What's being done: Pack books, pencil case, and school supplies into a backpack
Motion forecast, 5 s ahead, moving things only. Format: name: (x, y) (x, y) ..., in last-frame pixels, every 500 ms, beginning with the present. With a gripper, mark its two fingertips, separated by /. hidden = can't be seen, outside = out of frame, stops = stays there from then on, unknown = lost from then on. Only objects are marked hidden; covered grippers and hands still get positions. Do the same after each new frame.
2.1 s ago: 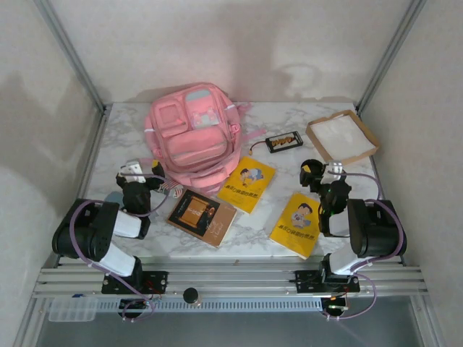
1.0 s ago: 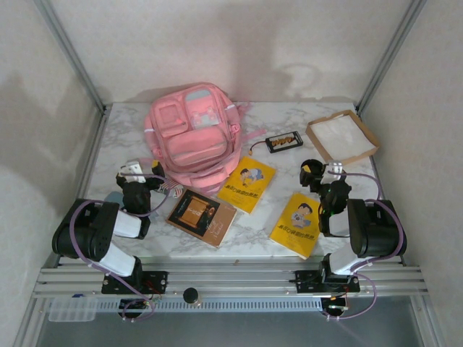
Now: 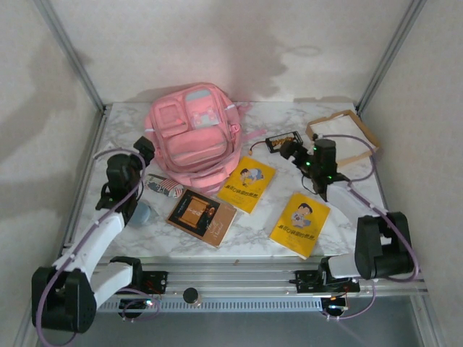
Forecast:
pink backpack: (194, 137) (194, 137) (194, 137) (197, 134) (207, 134) (211, 164) (214, 166) (215, 167) (213, 165) (225, 156) (226, 152)
flag-patterned pencil case: (163, 186) (163, 186) (163, 186) (163, 186) (163, 186) (163, 186) hidden (163, 186) (162, 185) (166, 171) (168, 167)
robot's left gripper: (129, 153)/(148, 139) (145, 151)/(163, 137) (155, 154)/(170, 140) (165, 149)/(177, 137) (175, 139)/(185, 127) (172, 150)/(187, 138) (176, 150)/(195, 140) (201, 188)/(219, 182) (187, 211)/(207, 204) (187, 178)/(206, 172) (212, 183)/(227, 182)
robot's right gripper: (285, 144)/(303, 154) (241, 140)/(258, 149) (232, 142)/(244, 148) (234, 142)/(235, 143) (238, 130)/(239, 131) (223, 191)/(232, 194) (253, 164)/(270, 172) (249, 163)/(259, 167) (254, 159)/(255, 159) (263, 157)/(264, 157) (263, 159)/(264, 159)

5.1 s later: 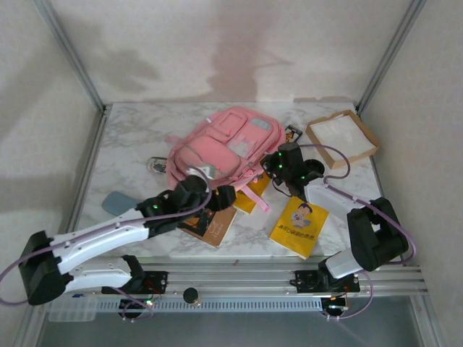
black rectangular case with cord: (289, 139) (289, 139) (289, 139) (289, 139) (289, 139) (289, 139) (289, 139) (289, 139) (289, 138) (293, 131) (293, 130)
robot's left gripper: (223, 193)/(238, 194) (254, 197)/(267, 202) (258, 183)/(270, 186) (259, 178)/(266, 180) (255, 178)/(255, 178) (237, 189)/(238, 189) (229, 193)/(229, 193) (235, 193)/(235, 193) (234, 194)/(235, 194) (214, 194)/(215, 194) (217, 193)/(217, 193)
robot's right gripper: (263, 159)/(263, 160) (260, 160)/(261, 161) (260, 160)/(260, 161) (260, 158)/(260, 159) (259, 155)/(259, 156) (261, 151)/(261, 152) (262, 139)/(267, 146) (244, 170)/(257, 182) (249, 170)/(249, 171) (265, 158)/(266, 159) (239, 161)/(252, 160)

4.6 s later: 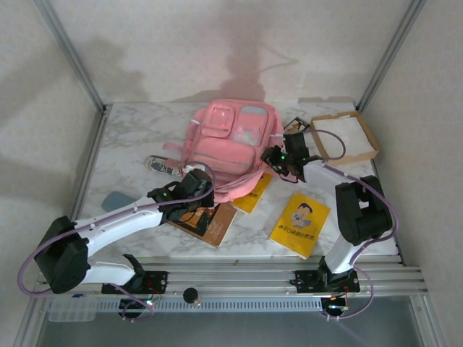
pink backpack: (231, 150) (231, 150) (231, 150) (232, 151) (233, 151) (235, 152) (237, 154) (239, 156) (239, 156) (239, 156) (240, 152)
robot's left gripper: (214, 194)/(214, 194) (217, 192)/(217, 192) (217, 192)/(217, 192) (217, 191)/(217, 191) (216, 188)/(216, 188) (196, 179)/(196, 179) (184, 173)/(184, 173) (188, 182)/(189, 182) (189, 183)/(190, 182) (191, 187)/(197, 186) (205, 178)/(212, 180)
robot's right gripper: (264, 155)/(269, 159) (232, 169)/(244, 163) (226, 186)/(229, 174) (225, 183)/(226, 177) (226, 180)/(226, 180) (237, 167)/(238, 166) (246, 166)/(246, 166) (228, 195)/(228, 183) (220, 190)/(220, 180) (221, 186)/(221, 185) (232, 172)/(232, 170)

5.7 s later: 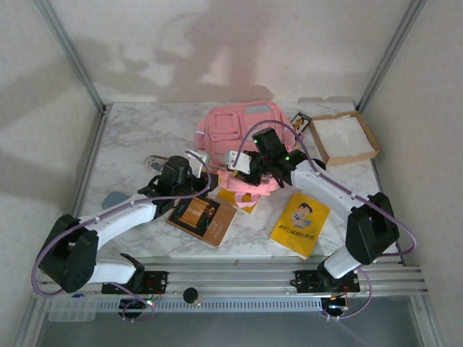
pink backpack: (242, 147) (243, 147) (238, 147) (220, 146) (205, 145) (203, 146) (203, 146) (203, 144) stops
robot's left gripper: (217, 175)/(223, 178) (217, 172)/(219, 173) (195, 159)/(197, 159) (172, 160)/(174, 159) (167, 167)/(173, 165) (167, 186)/(182, 178) (175, 218)/(191, 210) (177, 226)/(192, 217) (178, 224)/(189, 213) (168, 220)/(181, 209) (177, 223)/(188, 213)
robot's right gripper: (234, 170)/(234, 168) (236, 169)/(236, 168) (236, 168)/(236, 167) (220, 169)/(220, 167) (223, 165)/(224, 153) (233, 171)/(247, 160) (227, 216)/(244, 213) (220, 212)/(239, 209) (207, 221)/(225, 214) (202, 211)/(220, 207) (201, 214)/(214, 211)

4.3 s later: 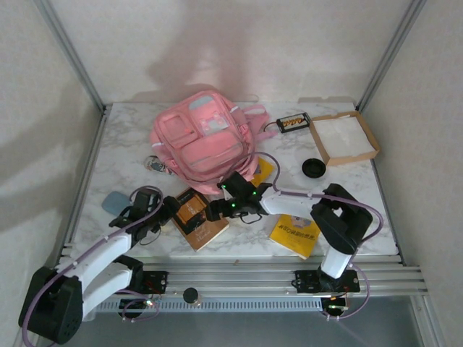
brown and black book: (198, 218) (197, 219) (194, 221) (210, 221) (229, 214) (239, 183) (254, 165) (245, 162) (251, 160) (256, 155) (257, 152)
robot's left gripper: (168, 217)/(181, 205) (176, 223)/(187, 213) (177, 222)/(188, 213) (176, 222)/(187, 213) (175, 204)/(189, 195) (209, 195)/(221, 188) (223, 183)/(234, 177) (242, 172)/(248, 168) (246, 169)/(247, 168) (255, 163)/(256, 162) (254, 161)/(255, 160)
robot's right gripper: (208, 213)/(227, 209) (201, 213)/(216, 209) (204, 217)/(213, 215) (209, 216)/(209, 216) (243, 212)/(244, 212) (252, 182)/(253, 182) (268, 167)/(269, 167) (263, 164)/(263, 164) (267, 160)/(273, 164) (270, 159)/(272, 166) (273, 160)/(274, 161)

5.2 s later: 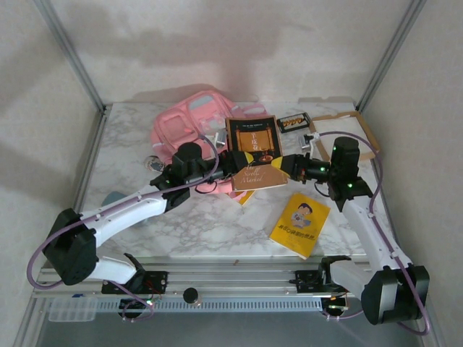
brown and black book: (257, 153) (270, 151) (282, 149) (285, 148) (285, 148) (271, 152) (231, 151) (208, 140) (212, 142) (202, 130) (202, 129)
robot's left gripper: (253, 162)/(255, 161) (218, 146)/(233, 149) (219, 156)/(234, 169) (223, 153)/(235, 166) (227, 156)/(228, 156) (217, 122)/(217, 123) (216, 122)/(216, 122) (216, 120)/(216, 121) (216, 119)/(217, 120) (216, 122)/(217, 123) (212, 122)/(213, 123)
robot's right gripper: (273, 162)/(273, 162) (286, 159)/(287, 159) (297, 156)/(298, 157) (297, 156)/(298, 157) (297, 156)/(297, 157) (285, 158)/(286, 159) (239, 156)/(240, 157) (213, 138)/(219, 144) (222, 154)/(232, 157) (210, 150)/(217, 151) (218, 151)/(227, 152)

